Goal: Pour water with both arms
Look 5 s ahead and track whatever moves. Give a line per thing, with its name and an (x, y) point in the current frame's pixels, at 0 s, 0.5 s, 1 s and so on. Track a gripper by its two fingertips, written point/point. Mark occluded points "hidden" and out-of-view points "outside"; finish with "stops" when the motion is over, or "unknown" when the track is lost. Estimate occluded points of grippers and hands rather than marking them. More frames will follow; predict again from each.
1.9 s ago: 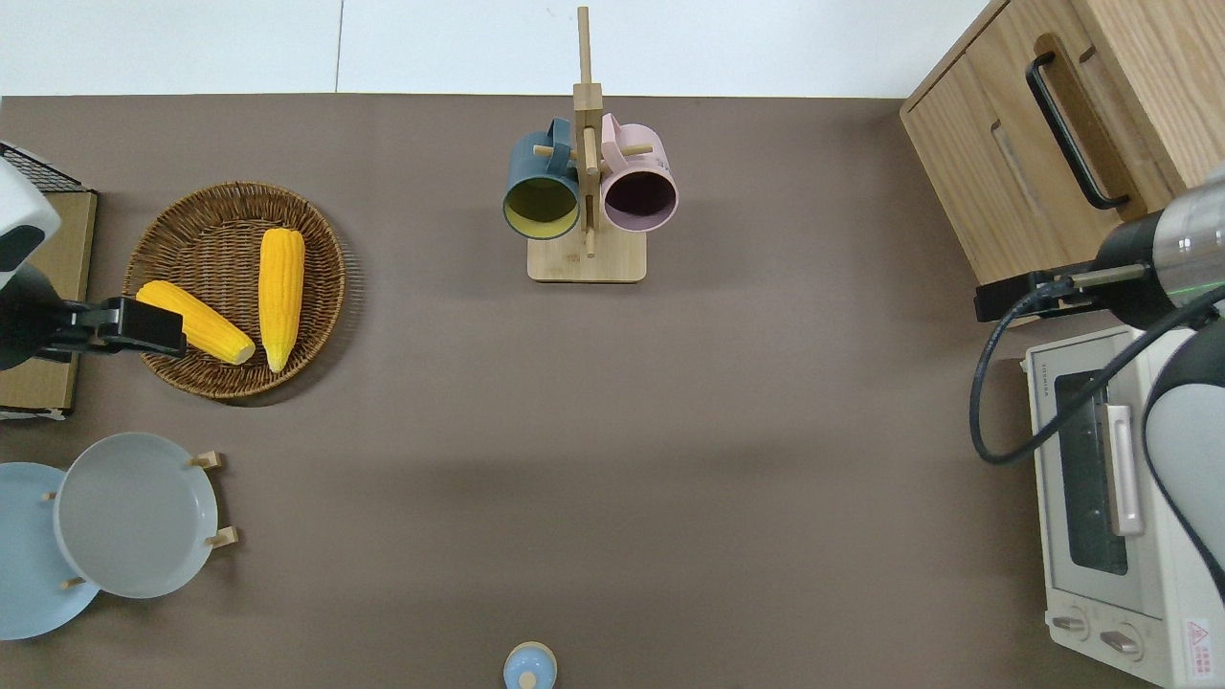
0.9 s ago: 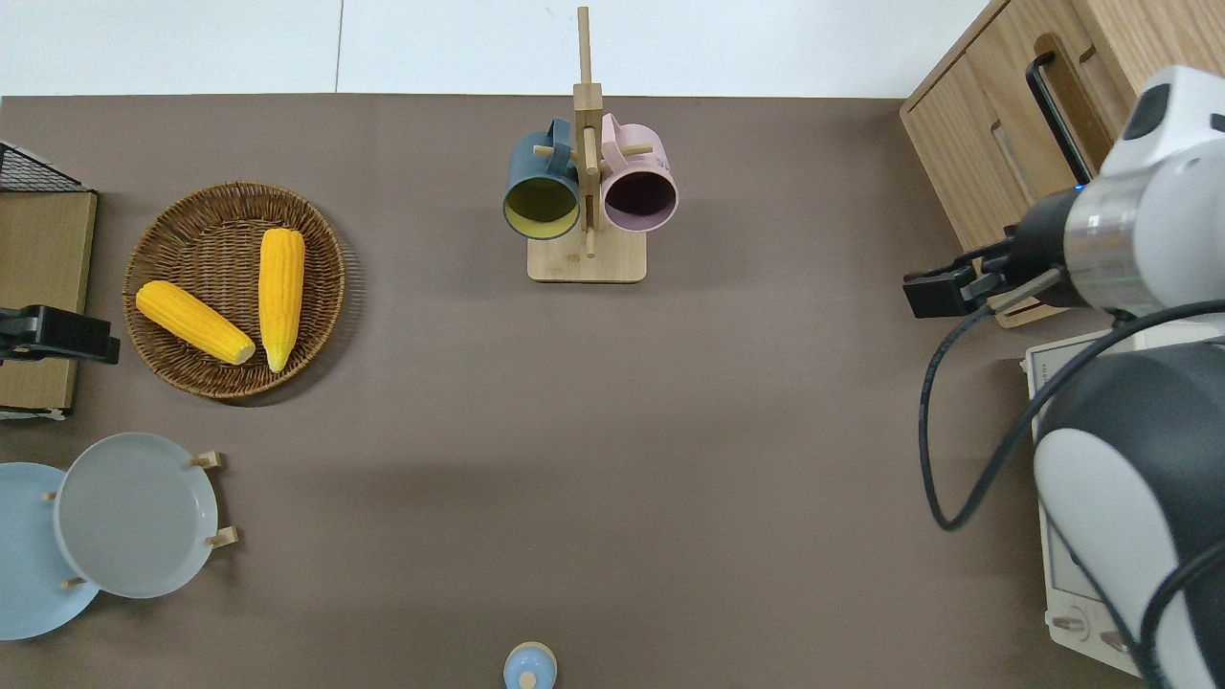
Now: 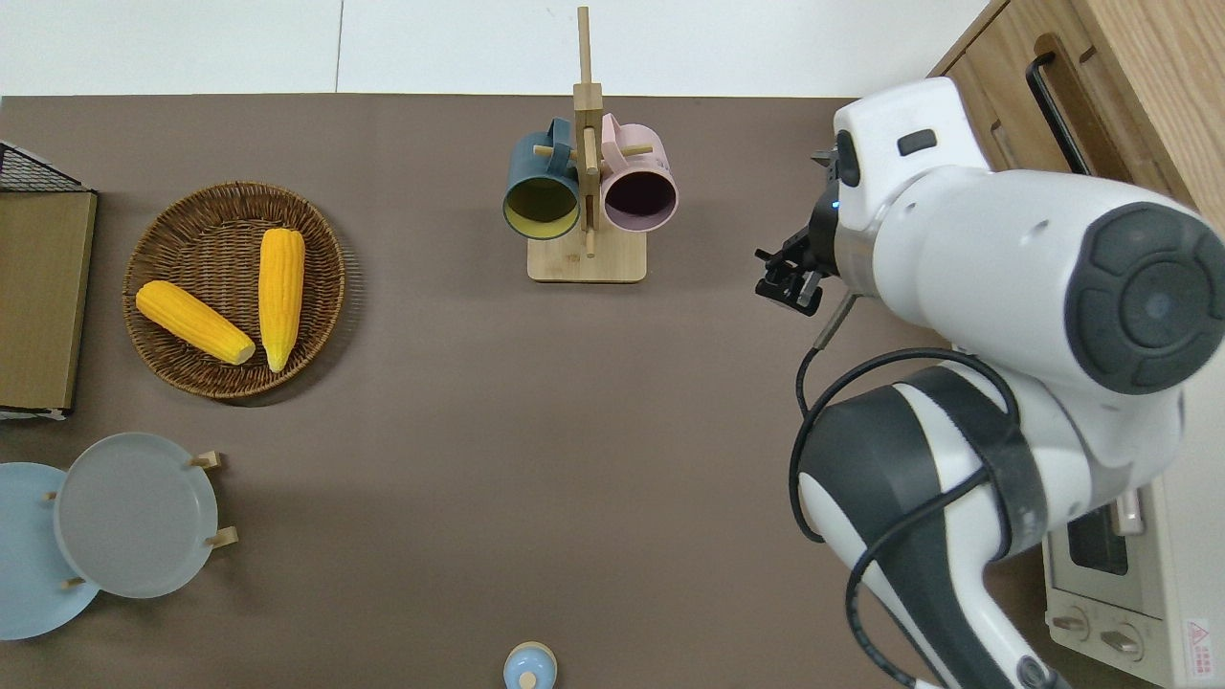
right gripper: (760, 281)/(792, 300) (710, 279)/(741, 297) (670, 271)/(701, 288) (649, 252)/(682, 269) (640, 234)/(675, 249) (637, 222)/(674, 237) (636, 218)/(672, 234) (636, 214)/(670, 231) (641, 209)/(670, 230) (643, 209)/(663, 227) (643, 212)/(654, 225)

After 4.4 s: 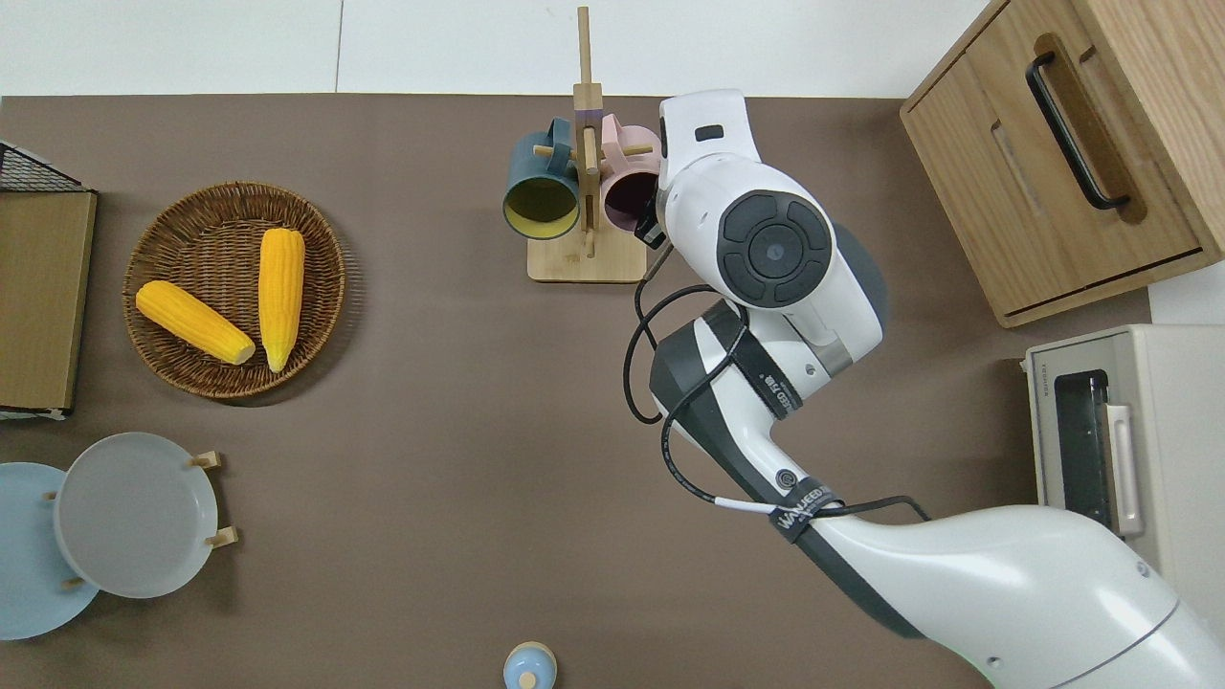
pink mug: (637, 182) (634, 184) (638, 185) (641, 186) (642, 186) (646, 185) (656, 182) (730, 175) (792, 179) (776, 258) (665, 311)
right gripper: (643, 209)/(666, 228) (642, 212)/(653, 226) (647, 211)/(659, 223) (651, 211)/(662, 222) (651, 210)/(663, 221) (656, 208)/(668, 219) (666, 205)/(678, 216) (742, 199)/(753, 210) (806, 201)/(817, 212) (792, 262)/(805, 270) (679, 306)/(694, 311)

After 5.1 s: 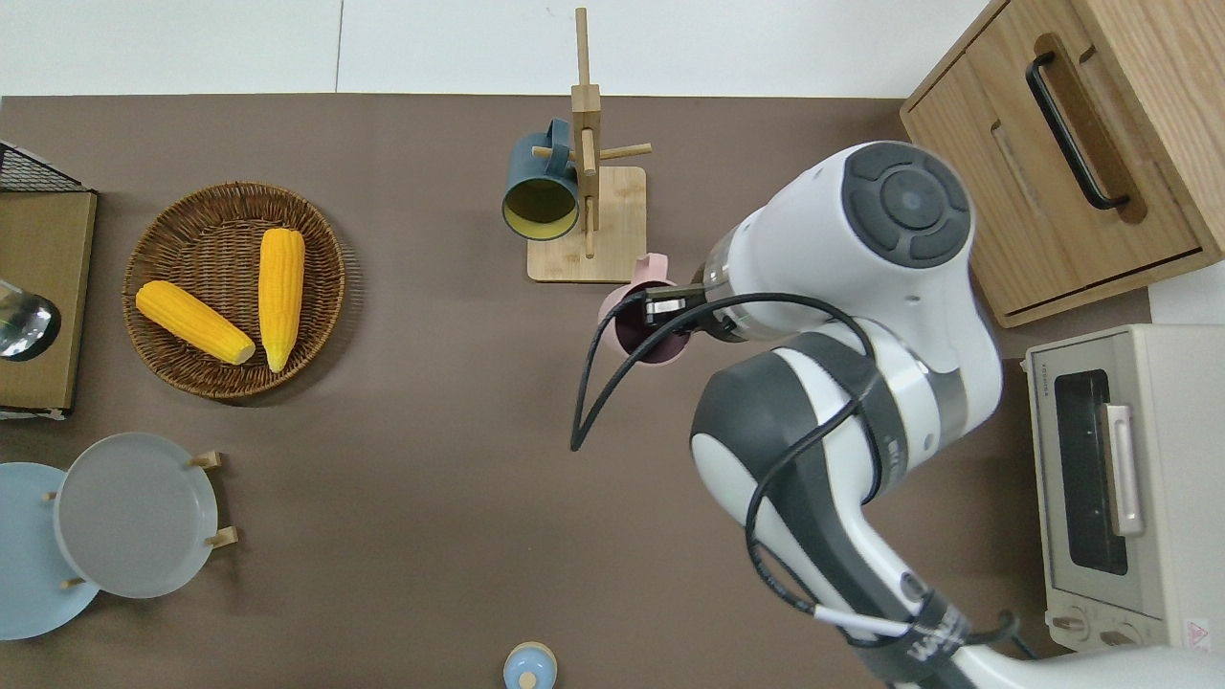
pink mug: (647, 318) (555, 348) (497, 369) (440, 388) (425, 398) (422, 404) (421, 404) (421, 399) stops
clear water bottle: (10, 320) (87, 368) (134, 419) (179, 470) (202, 494) (215, 504) (227, 506) (250, 508) (273, 510) (306, 515) (343, 519)
left gripper: outside (80, 400)/(94, 346) (132, 447)/(137, 396) (188, 497)/(184, 449) (214, 520)/(209, 472) (226, 529)/(223, 480) (239, 531)/(236, 482) (263, 532)/(258, 484) (287, 534)/(279, 487) (322, 536)/(308, 492) (363, 539)/(338, 496)
right gripper: (660, 312)/(676, 316) (574, 348)/(590, 352) (516, 369)/(530, 373) (459, 390)/(473, 394) (446, 400)/(459, 404) (443, 406)/(457, 409) (441, 404)/(458, 409) (439, 394)/(464, 401) (437, 384)/(469, 394) (532, 336)/(561, 349) (662, 275)/(685, 291)

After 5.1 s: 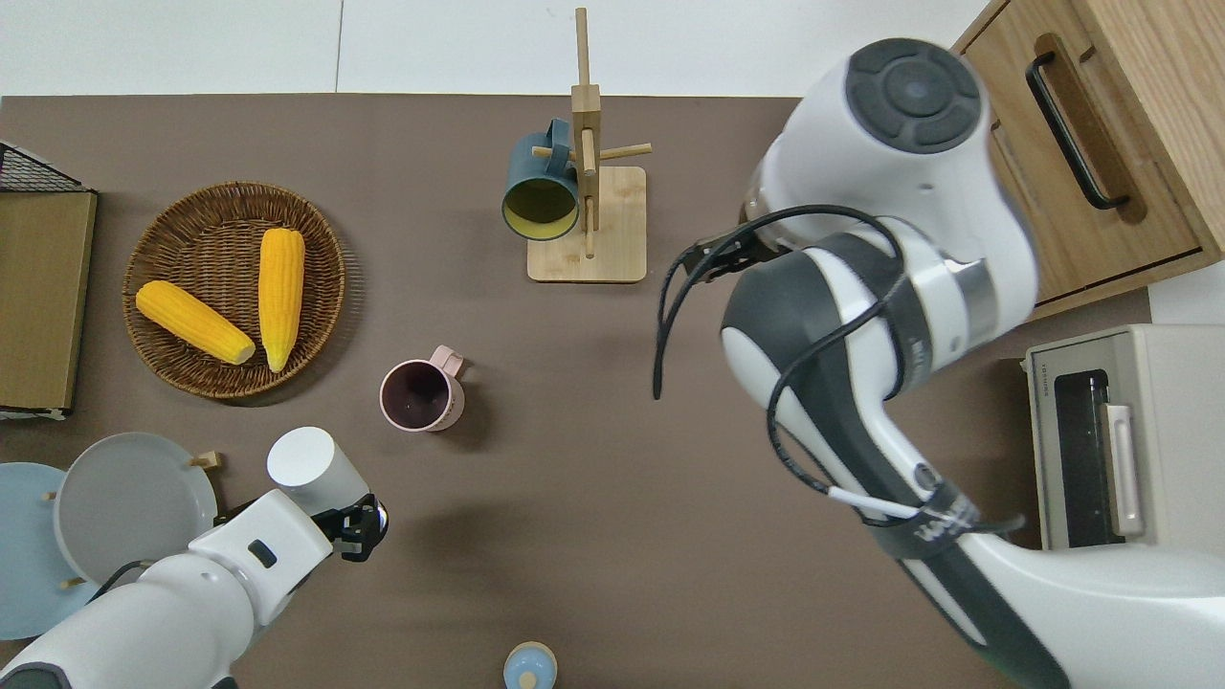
clear water bottle: (352, 521) (374, 519) (395, 509) (402, 500) (401, 490) (393, 482) stops
left gripper: (373, 540)/(346, 498) (400, 529)/(366, 496) (429, 510)/(381, 492) (436, 496)/(380, 488) (436, 484)/(376, 482) (430, 477)/(368, 475) stops
right gripper: (697, 258)/(718, 276) (830, 264)/(842, 286) (937, 294)/(944, 316) (986, 301)/(989, 323) stops

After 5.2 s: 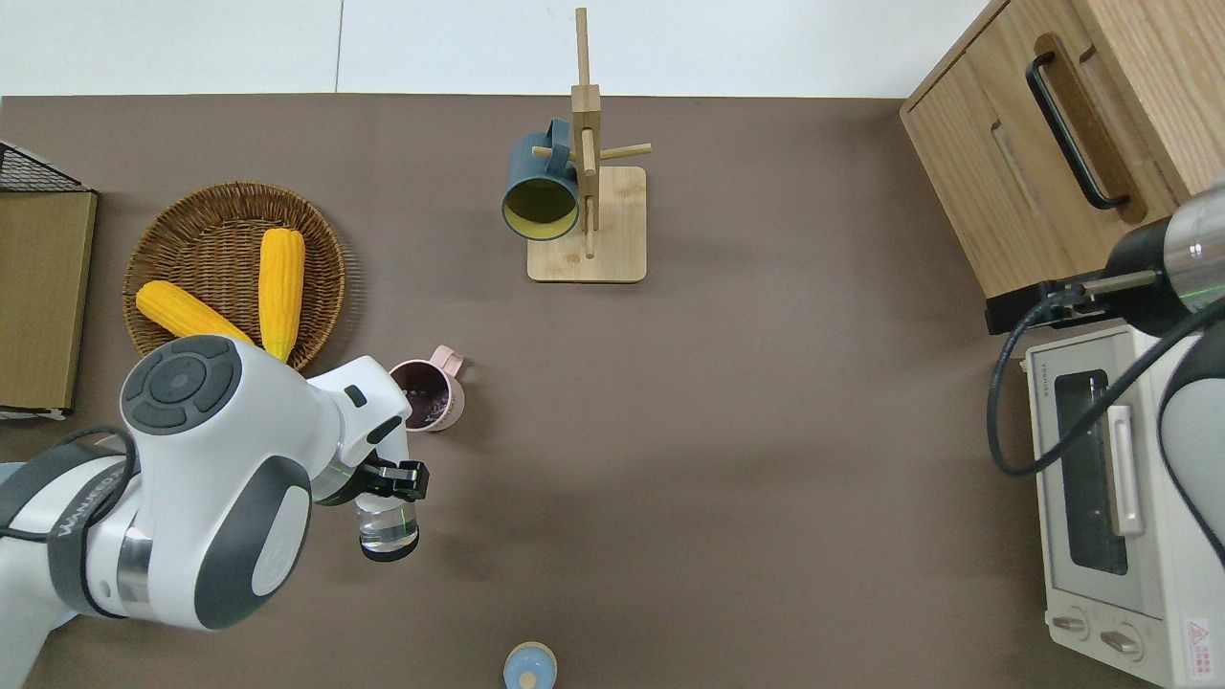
clear water bottle: (387, 484) (391, 484) (400, 473) (383, 497) (322, 509) (258, 496) hidden hidden hidden hidden hidden
left gripper: (425, 480)/(364, 477) (429, 478)/(366, 476) (435, 465)/(373, 463) (418, 488)/(360, 483) (351, 506)/(305, 491) (279, 505)/(249, 473) outside outside outside outside outside

